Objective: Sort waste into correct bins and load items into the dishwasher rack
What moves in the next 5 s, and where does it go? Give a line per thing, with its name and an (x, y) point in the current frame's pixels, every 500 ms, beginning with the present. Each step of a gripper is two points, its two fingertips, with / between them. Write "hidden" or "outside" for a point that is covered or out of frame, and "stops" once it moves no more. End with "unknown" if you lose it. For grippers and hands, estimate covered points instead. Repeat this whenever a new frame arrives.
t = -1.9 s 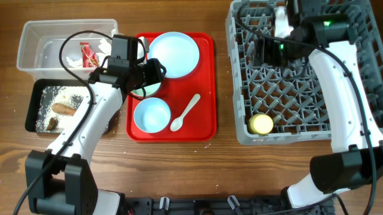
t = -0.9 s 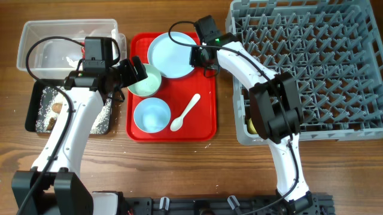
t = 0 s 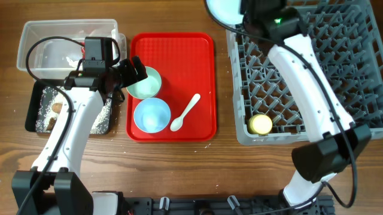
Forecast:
light blue plate: (230, 2) (255, 14) (280, 25) (300, 35) (300, 35) (300, 35) (300, 35) (300, 35) hidden hidden (300, 35)
pale green bowl: (144, 82) (144, 82) (144, 82) (144, 82) (144, 82) (144, 82) (146, 82) (150, 83) hidden hidden (262, 12)
robot's left gripper: (118, 79)/(144, 68) (118, 79)/(144, 68) (118, 79)/(144, 68) (118, 79)/(144, 68) (118, 80)/(144, 68) (115, 82)/(141, 70) (68, 78)/(95, 59) stops
robot's right gripper: outside outside (333, 12)/(333, 12) (298, 21)/(333, 12) (209, 16)/(227, 16) (155, 65)/(172, 63) (159, 79)/(169, 78) (164, 80)/(165, 80) outside outside (269, 14)/(270, 14)

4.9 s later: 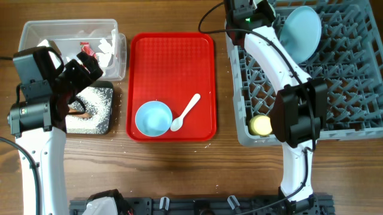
pale green bowl: (262, 12) hidden (247, 35) stops
light blue bowl: (154, 118) (154, 118) (154, 118) (154, 118) (154, 118) (162, 93) (172, 56) hidden hidden (269, 56) (275, 50)
robot's right gripper: (270, 13)/(270, 13) (259, 23)/(268, 15) (239, 34)/(259, 14) (172, 77)/(182, 64) (162, 108)/(175, 102) (170, 105)/(170, 105) (270, 31)/(270, 31) (299, 56)/(300, 56) (294, 43)/(294, 43) (275, 48)/(275, 48) (281, 40)/(281, 40)

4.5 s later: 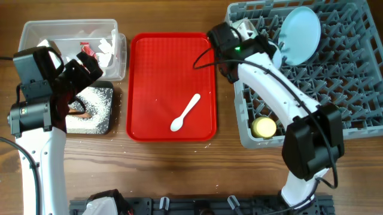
light blue bowl: (269, 56) (275, 50) (271, 56) (272, 58) (265, 66) (259, 79) hidden hidden (253, 84) stops
white plastic spoon: (185, 113) (185, 113) (185, 113) (185, 113) (185, 113) (185, 113) (185, 113) (185, 113) (184, 113) (181, 110) (242, 87)
robot's right gripper: (275, 48)/(275, 48) (281, 40)/(281, 40) (277, 49)/(277, 49) (281, 54)/(281, 54) (265, 65)/(270, 57) (257, 65)/(270, 50) (204, 74)/(228, 55) (185, 98)/(199, 98) (181, 113)/(187, 114) (180, 110)/(180, 110) (195, 71)/(195, 71)

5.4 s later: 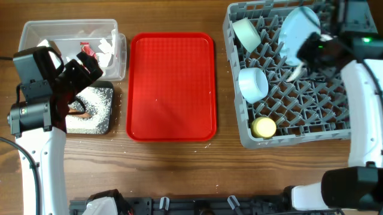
white plastic spoon: (301, 67) (305, 94) (294, 96) stops
robot's left gripper: (69, 79)/(95, 60) (69, 79)/(95, 60) (69, 79)/(95, 60) (69, 79)/(95, 60) (68, 79)/(95, 60) (68, 79)/(95, 60) (68, 79)/(95, 60) (73, 71)/(100, 55) (89, 99)/(122, 99) (97, 109)/(129, 110) (101, 114)/(131, 114)
robot's right gripper: (305, 58)/(306, 58) (310, 63)/(320, 87) (295, 52)/(327, 66) (295, 61)/(334, 65) (276, 100)/(310, 98) (273, 109)/(305, 107) stops

